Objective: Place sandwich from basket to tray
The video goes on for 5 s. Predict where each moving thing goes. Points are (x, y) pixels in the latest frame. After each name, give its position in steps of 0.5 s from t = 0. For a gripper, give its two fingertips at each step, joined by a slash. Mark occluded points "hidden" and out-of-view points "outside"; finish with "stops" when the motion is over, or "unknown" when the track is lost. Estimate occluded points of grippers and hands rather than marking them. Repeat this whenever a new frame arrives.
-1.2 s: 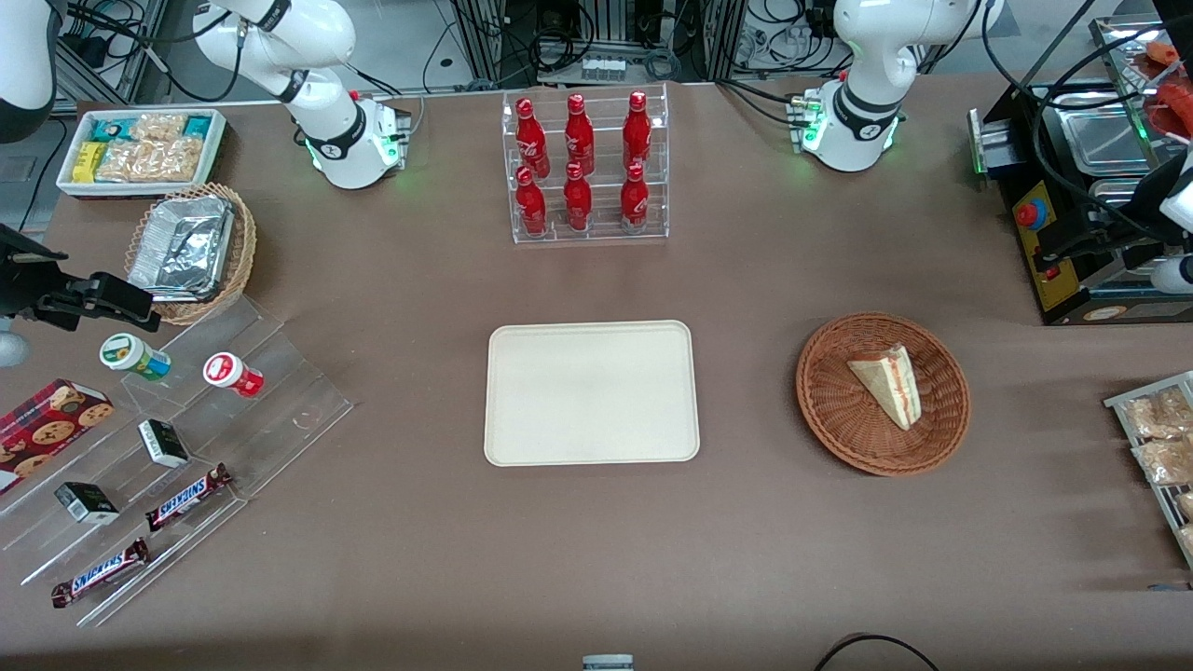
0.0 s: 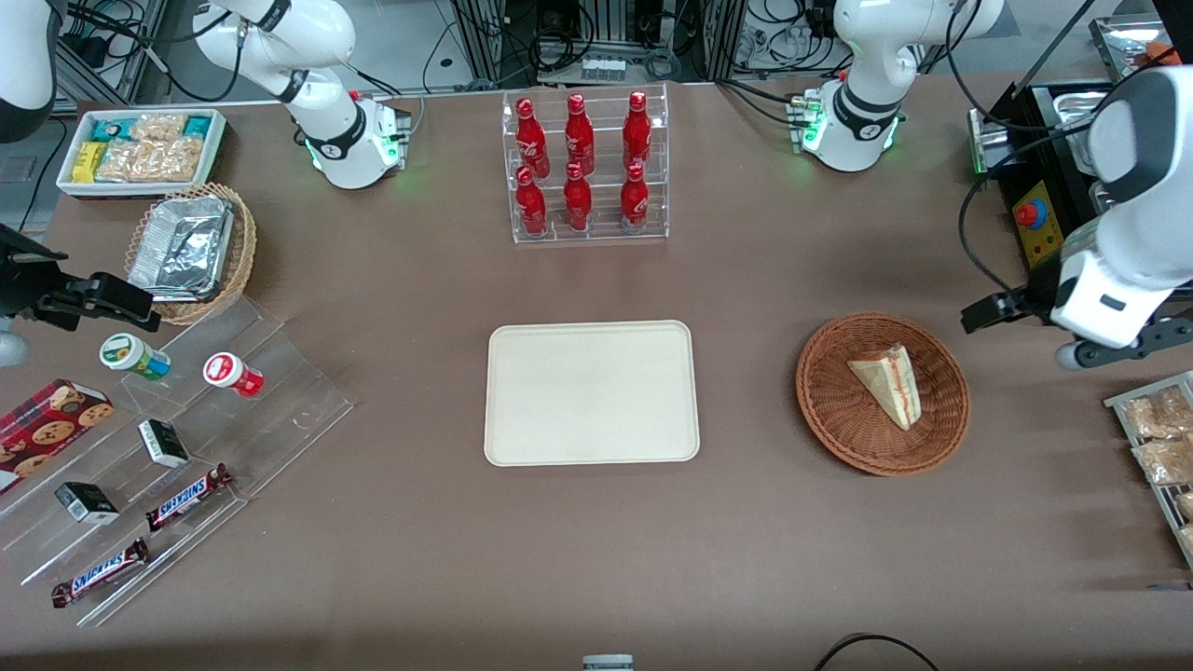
wrapped triangular sandwich: (889, 384) (889, 384) (889, 384) (889, 384) (889, 384) (892, 382) (861, 377) (775, 369) (689, 369) (642, 377) (638, 388)
gripper: (968, 326)/(1030, 309) (926, 355)/(974, 330) (895, 362)/(939, 336) (882, 375)/(924, 350) (874, 386)/(909, 364) (885, 379)/(897, 371) (879, 363)/(887, 359) (770, 347)/(779, 346) (684, 347)/(693, 347) (639, 363)/(648, 363) (636, 378)/(644, 378)

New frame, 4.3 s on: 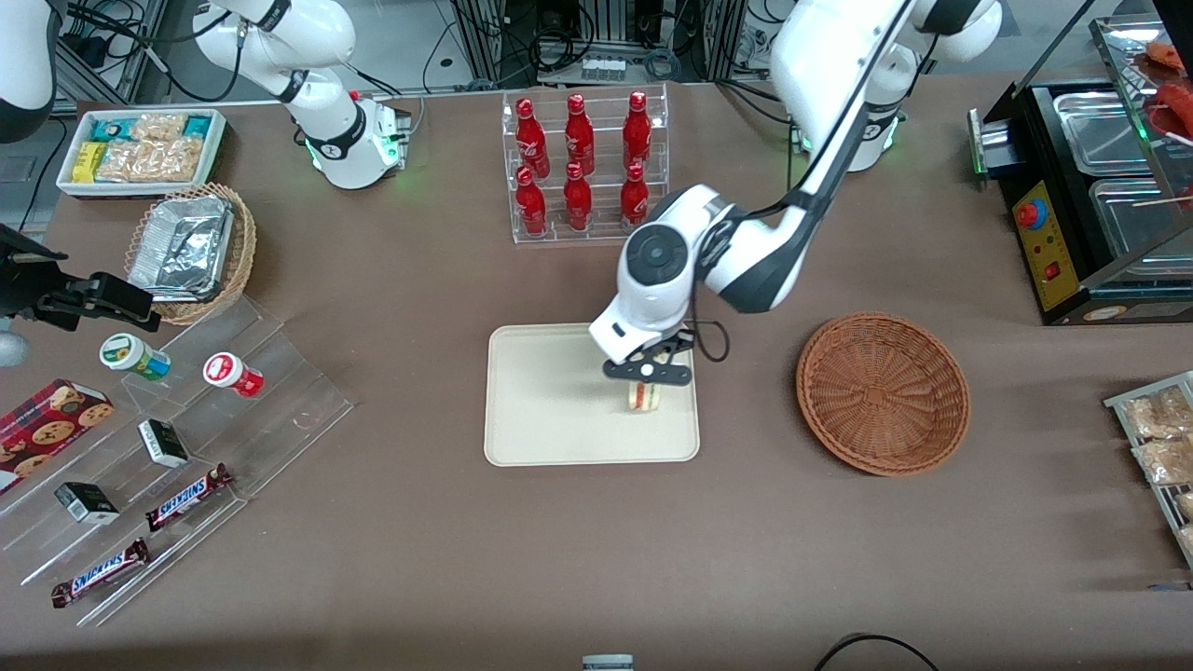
gripper: (646, 354)/(654, 355) (638, 374)/(646, 374) (634, 383)/(641, 383) (621, 386)/(655, 388) (613, 405)/(667, 407) (663, 433)/(722, 430) (692, 435)/(753, 432) (732, 432)/(796, 428) (840, 395)/(909, 394) (933, 323)/(1008, 317) (1006, 277)/(1089, 268)

